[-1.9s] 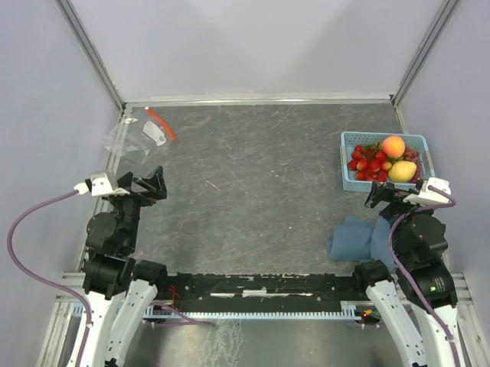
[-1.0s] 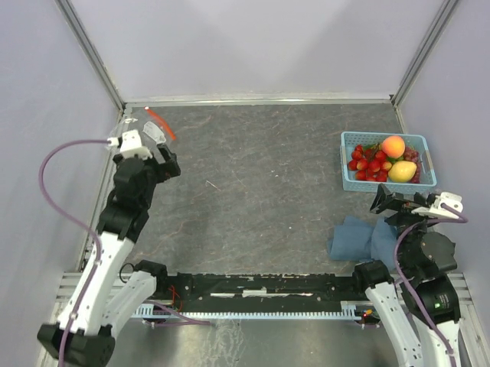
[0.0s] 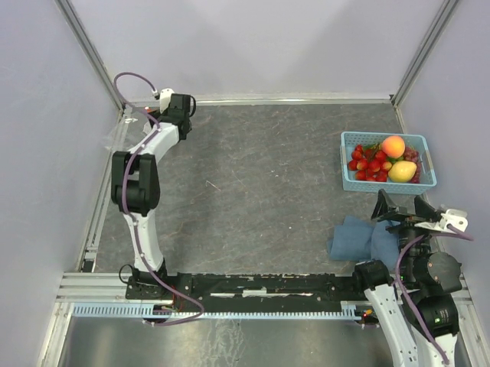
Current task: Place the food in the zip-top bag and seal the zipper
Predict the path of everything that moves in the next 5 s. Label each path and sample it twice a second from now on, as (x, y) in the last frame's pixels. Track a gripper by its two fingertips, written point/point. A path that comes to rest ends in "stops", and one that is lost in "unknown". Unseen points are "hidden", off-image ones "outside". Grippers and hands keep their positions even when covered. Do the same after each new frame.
clear zip-top bag with orange zipper: (138, 135) (138, 135) (137, 134) (156, 128) (189, 135) (219, 150) (238, 162) (244, 165) (247, 171) (250, 176) (253, 180)
robot's left gripper: (158, 135)/(177, 128) (157, 129)/(171, 126) (160, 130)/(161, 130) (166, 124)/(166, 124) (207, 137)/(207, 137) (219, 157)/(219, 157) (238, 173)/(238, 173) (244, 177)/(244, 177) (249, 184)/(249, 184) (245, 185)/(255, 188) (246, 182)/(249, 183)
robot's right gripper: (382, 188)/(413, 193) (377, 187)/(409, 191) (374, 187)/(406, 190) (367, 184)/(398, 186) (347, 182)/(375, 184) (312, 171)/(333, 174) (282, 168)/(299, 174) (264, 171)/(276, 177) (263, 176)/(269, 179) (270, 181)/(270, 181) (270, 187)/(270, 187)

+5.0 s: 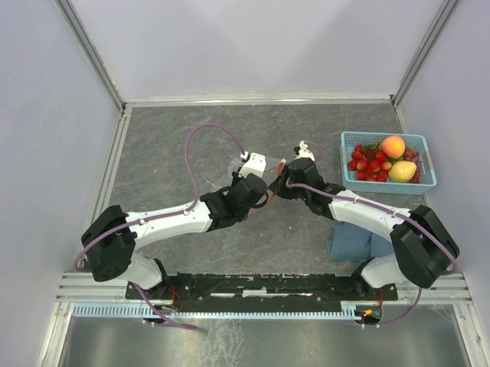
clear zip-top bag with orange zipper: (253, 180) (250, 181) (247, 181) (246, 182) (249, 178) (256, 182) (260, 185) (262, 189) (259, 189) (256, 188) (255, 187)
robot's left gripper: (245, 182)/(248, 183) (228, 176)/(228, 176) (229, 179)/(229, 179) (232, 181)/(232, 181) (241, 175)/(241, 175) (237, 177)/(250, 178) (242, 169)/(248, 170) (236, 171)/(236, 171) (230, 171)/(230, 171) (236, 171)/(236, 171) (239, 166)/(239, 166)
robot's right gripper: (271, 186)/(271, 186) (278, 185)/(278, 185) (275, 185)/(278, 185) (266, 180)/(274, 179) (260, 181)/(271, 182) (270, 185)/(270, 185) (266, 183)/(266, 183) (282, 183)/(282, 183) (277, 180)/(277, 179) (272, 180)/(284, 177) (302, 162)/(321, 160)

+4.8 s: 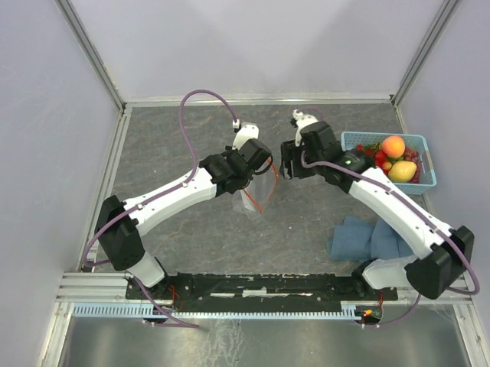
orange peach: (393, 146) hidden (393, 146) (390, 146) (387, 147) (385, 146) (369, 144) (327, 153) (290, 163) (270, 172) (264, 180)
robot's left gripper: (239, 166)/(239, 166) (239, 166)/(239, 166) (239, 166)/(239, 166) (239, 166)/(239, 166) (239, 167)/(239, 167) (239, 167)/(239, 167) (238, 166)/(238, 166) (242, 165)/(242, 165) (247, 165)/(247, 165) (245, 166)/(245, 166) (250, 160)/(250, 160)
robot's right gripper: (281, 170)/(298, 166) (338, 149)/(360, 153) (382, 131)/(404, 146) (387, 137)/(406, 153) (383, 139)/(398, 152) (382, 140)/(397, 153) (366, 133)/(382, 145) (322, 147)/(339, 153) (283, 161)/(297, 158) (260, 171)/(272, 162) (259, 183)/(271, 175)

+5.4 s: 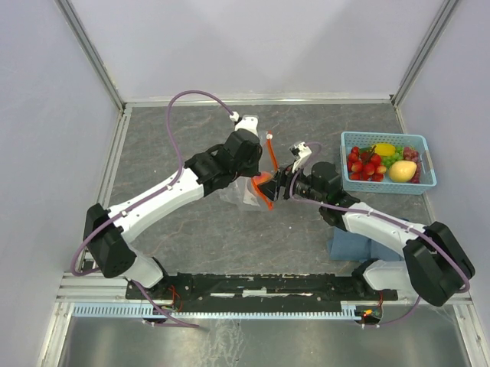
clear zip-top bag with orange zipper: (248, 178) (253, 178) (258, 177) (261, 172) (264, 163) (259, 170) (251, 177) (245, 179) (242, 180) stops
orange peach: (262, 184) (257, 196) (259, 198) (262, 193) (268, 182) (258, 190) (250, 196) (243, 197) (239, 197) stops
robot's left gripper: (257, 164)/(257, 164) (257, 168)/(257, 168) (256, 166)/(256, 166) (252, 164)/(252, 164) (244, 157)/(244, 157) (250, 163)/(250, 163) (247, 164)/(247, 164) (237, 166)/(237, 166) stops
robot's right gripper: (257, 187)/(269, 179) (257, 190)/(273, 180) (268, 174)/(287, 166) (277, 162)/(278, 162) (288, 151)/(288, 151) (272, 164)/(275, 163) (267, 173)/(282, 167) (304, 168)/(326, 164) (338, 159)/(361, 162) (379, 151)/(401, 162) (397, 157)/(416, 173)

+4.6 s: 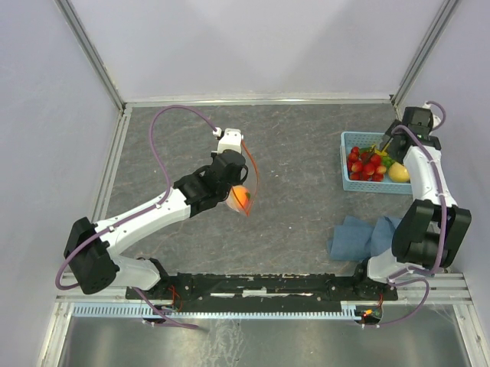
orange peach: (238, 197) (238, 198) (238, 199) (238, 199) (238, 198) (238, 198) (240, 199) (242, 200) (244, 201) (246, 198) (248, 200)
yellow mango: (402, 171) (401, 171) (399, 171) (396, 170) (395, 167) (387, 159) (338, 161) (287, 171) (262, 183) stops
robot's left gripper: (234, 166)/(234, 166) (234, 166)/(234, 166) (234, 168)/(234, 168) (234, 168)/(234, 168) (234, 167)/(234, 167) (233, 166)/(233, 166) (237, 168)/(237, 168) (243, 167)/(243, 167) (244, 169)/(244, 169) (250, 170)/(250, 170) (257, 175)/(257, 175)
robot's right gripper: (384, 151)/(406, 164) (397, 158)/(416, 174) (388, 163)/(406, 177) (385, 163)/(402, 178) (389, 158)/(406, 172) (380, 149)/(399, 164) (327, 157)/(346, 164) (275, 176)/(289, 169) (250, 194)/(261, 183) (252, 195)/(264, 184) (244, 187)/(257, 177)

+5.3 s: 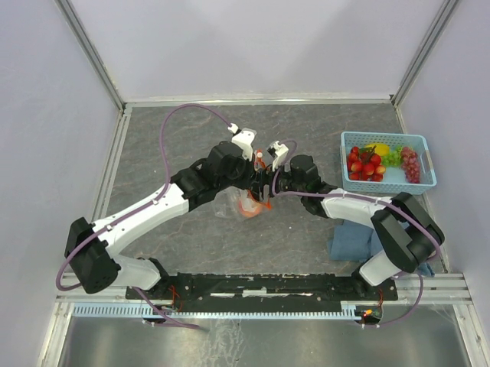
clear zip-top bag with orange zipper: (243, 187) (246, 186) (246, 184) (245, 183) (245, 184) (252, 184) (260, 184) (261, 180) (259, 180) (259, 180) (262, 177)
orange peach: (250, 204) (249, 203) (249, 201) (248, 202) (244, 202) (252, 203) (260, 204) (263, 198) stops
yellow mango: (258, 186) (268, 194) (263, 192) (262, 190) (260, 191) (260, 186) (260, 182) (259, 175) (257, 175) (259, 175) (263, 172)
robot's left gripper: (258, 176)/(258, 176) (256, 174)/(256, 174) (255, 172)/(255, 172) (253, 171)/(253, 171) (255, 172)/(255, 172) (258, 174)/(258, 174) (254, 172)/(254, 172) (250, 160)/(250, 160) (251, 162)/(251, 162) (244, 166)/(255, 166) (243, 181)/(243, 181)
robot's right gripper: (243, 190)/(256, 180) (249, 190)/(265, 179) (260, 191)/(278, 181) (278, 182)/(297, 175) (275, 194)/(289, 191) (266, 188)/(279, 186) (274, 188)/(274, 188) (285, 167)/(285, 167) (279, 181)/(280, 180) (275, 180)/(275, 180) (277, 177)/(277, 177)

